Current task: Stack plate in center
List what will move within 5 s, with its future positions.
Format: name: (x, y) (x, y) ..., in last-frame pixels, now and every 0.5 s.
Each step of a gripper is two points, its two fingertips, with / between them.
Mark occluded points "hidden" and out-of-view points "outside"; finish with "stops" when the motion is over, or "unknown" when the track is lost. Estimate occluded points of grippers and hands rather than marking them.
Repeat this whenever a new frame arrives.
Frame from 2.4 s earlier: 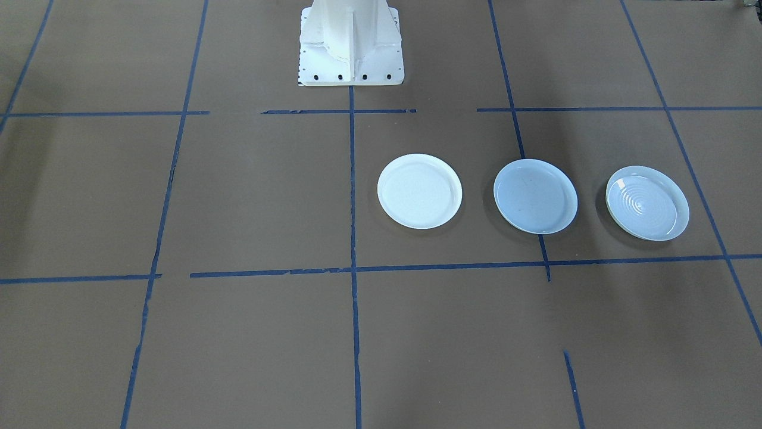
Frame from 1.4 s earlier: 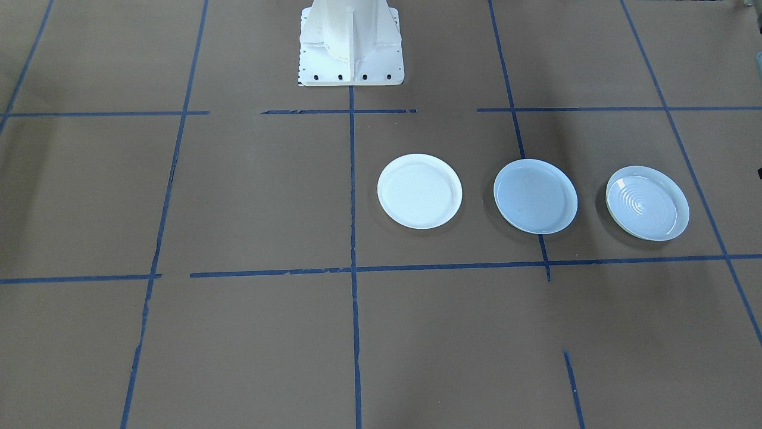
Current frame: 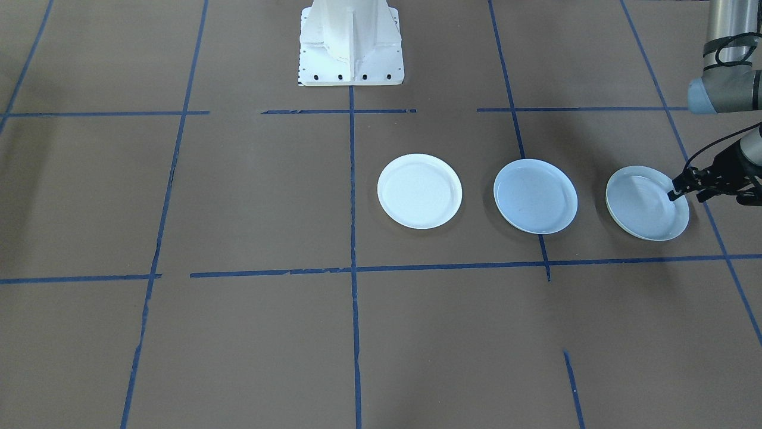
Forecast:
light blue plate: (646, 203) (640, 197) (634, 191) (619, 190) (601, 191) (582, 192) (560, 194) (537, 195) stops
black robot gripper: (670, 197)/(698, 198) (667, 192)/(683, 194) (664, 187)/(668, 190) (649, 184)/(651, 188) (632, 182)/(634, 185) (614, 180)/(617, 183) (591, 179)/(600, 182) (568, 179)/(583, 180) (514, 178)/(530, 178) (459, 176)/(475, 175) (452, 178)/(467, 178)

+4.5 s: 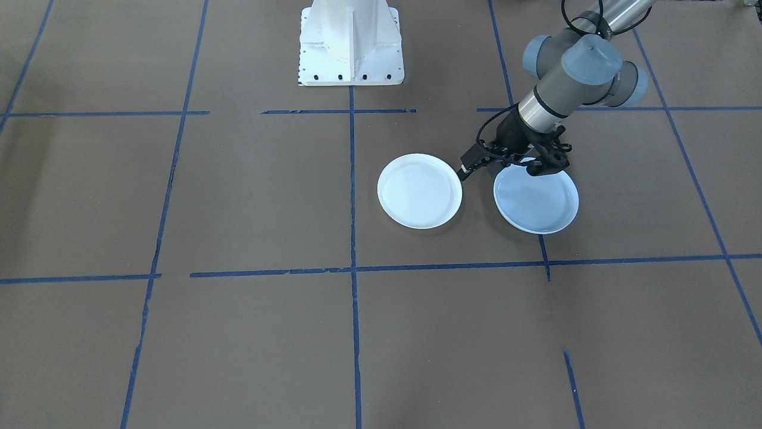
white plate: (419, 191) (419, 191) (419, 191) (419, 191) (427, 190) (468, 186) (508, 182) (541, 179) (543, 182) (543, 185) (539, 191)
black robot gripper: (460, 176)/(475, 175) (453, 178)/(467, 178) (447, 179)/(459, 180) (449, 178)/(457, 181) (459, 177)/(463, 181) (501, 175)/(504, 179) (543, 173)/(546, 178) (577, 172)/(579, 177) (578, 175)/(581, 179) (588, 177)/(595, 181) (614, 173)/(637, 179)

